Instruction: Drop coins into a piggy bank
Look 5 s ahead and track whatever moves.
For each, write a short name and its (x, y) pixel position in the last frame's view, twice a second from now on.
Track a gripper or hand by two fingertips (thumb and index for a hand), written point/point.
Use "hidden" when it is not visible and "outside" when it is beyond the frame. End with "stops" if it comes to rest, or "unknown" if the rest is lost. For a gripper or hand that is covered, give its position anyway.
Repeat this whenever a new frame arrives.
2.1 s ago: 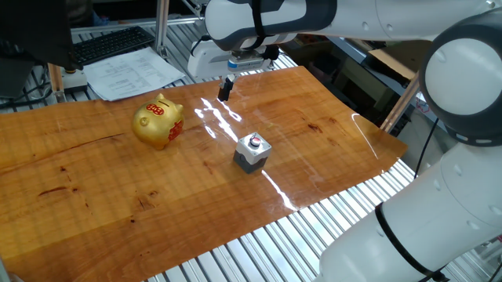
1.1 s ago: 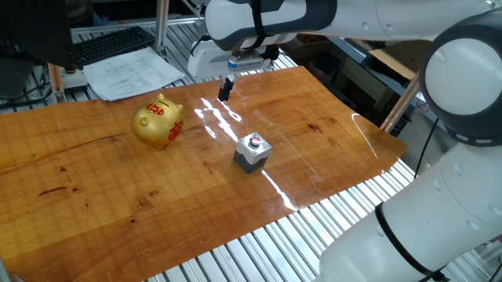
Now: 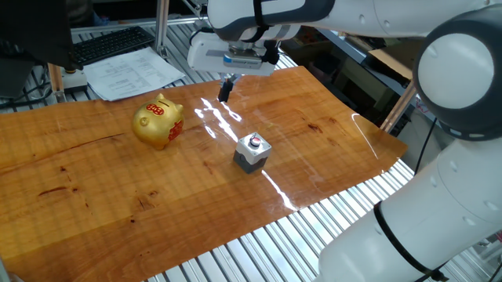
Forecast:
gripper: (223, 101)/(223, 101) (224, 102)/(224, 102) (224, 106)/(224, 106) (224, 106)/(224, 106) (224, 106)/(224, 106) (224, 106)/(224, 106) (224, 106)/(224, 106) (225, 107)/(225, 107) (231, 112)/(231, 112) (238, 118)/(238, 118) (238, 121)/(238, 121)

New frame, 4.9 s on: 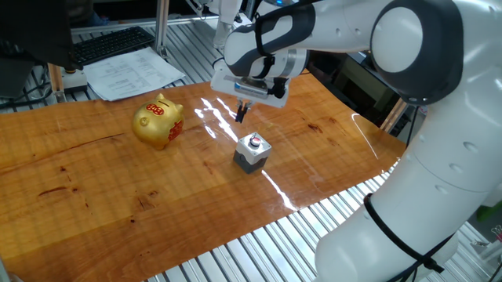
gripper: (238, 121)/(238, 121) (238, 123)/(238, 123) (238, 123)/(238, 123) (238, 123)/(238, 123) (240, 125)/(240, 125) (244, 130)/(244, 130) (247, 130)/(247, 130) (250, 132)/(250, 132) stops

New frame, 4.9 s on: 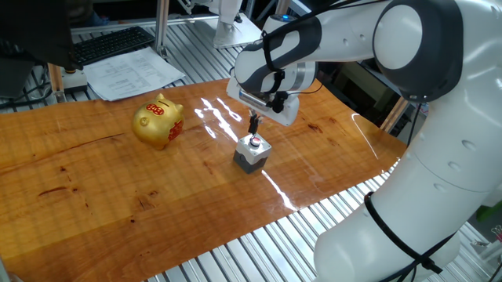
gripper: (252, 133)/(252, 133) (252, 133)/(252, 133) (252, 133)/(252, 133) (252, 133)/(252, 133) (263, 139)/(240, 126) (260, 140)/(238, 126) stops

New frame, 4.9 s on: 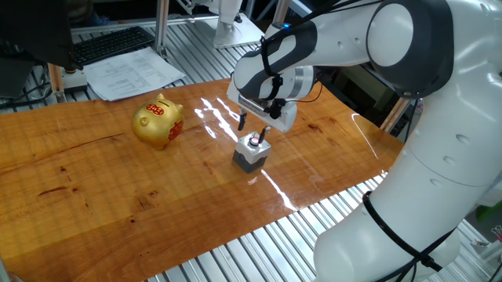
small silver coin: (254, 139) (252, 136) (249, 133) (248, 131) (250, 136) stops
human hand: outside outside outside outside outside outside outside (145, 144)/(154, 145) (203, 144)/(215, 140) (233, 144)/(246, 138) (234, 144)/(246, 140)
gripper: (261, 144)/(238, 129) (261, 144)/(238, 129) (261, 144)/(238, 129) (261, 144)/(238, 129) (252, 134)/(252, 134) stops

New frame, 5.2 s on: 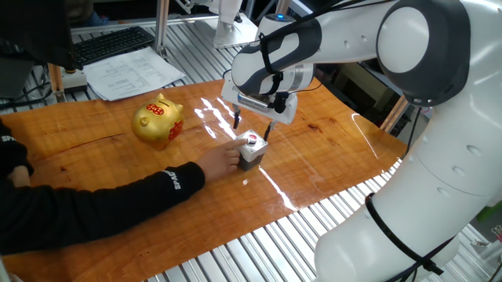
small silver coin: (251, 138) (251, 138) (249, 138) (248, 137) (246, 136) (246, 136) (246, 136) (245, 137) (246, 136) (245, 136) (239, 128)
human hand: (235, 143)/(247, 140) (236, 141)/(243, 142) (239, 143)/(245, 145) (240, 141)/(244, 143) (240, 138)/(244, 139) (240, 137)/(244, 139) (240, 137)/(244, 139) (241, 139)/(246, 141) (234, 143)/(241, 146) (196, 154)/(203, 159) (127, 152)/(135, 154)
gripper: (258, 137)/(242, 131) (262, 140)/(236, 130) (258, 142)/(232, 133) (259, 141)/(232, 132) (259, 142)/(232, 132) (259, 142)/(232, 132) (259, 142)/(232, 132) (259, 142)/(232, 132) (246, 135)/(246, 135) (245, 134)/(245, 134) (238, 127)/(238, 127)

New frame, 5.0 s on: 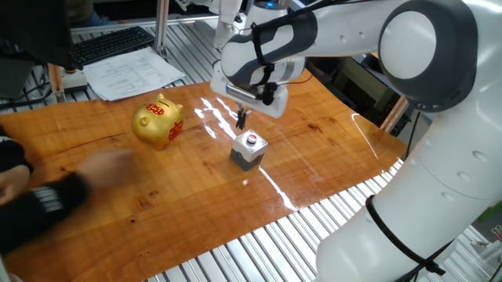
small silver coin: (239, 128) (232, 128) (232, 128) (231, 128) (231, 128) (228, 128) (221, 129) (213, 127) (202, 123) (197, 120) (191, 118)
gripper: (240, 128)/(240, 128) (233, 127)/(233, 127) (232, 127)/(232, 127) (232, 127)/(232, 127) (232, 127)/(232, 127) (230, 127)/(230, 127) (219, 128)/(219, 128) (218, 128)/(218, 128) (202, 121)/(202, 121) (198, 118)/(198, 118) (192, 116)/(192, 116)

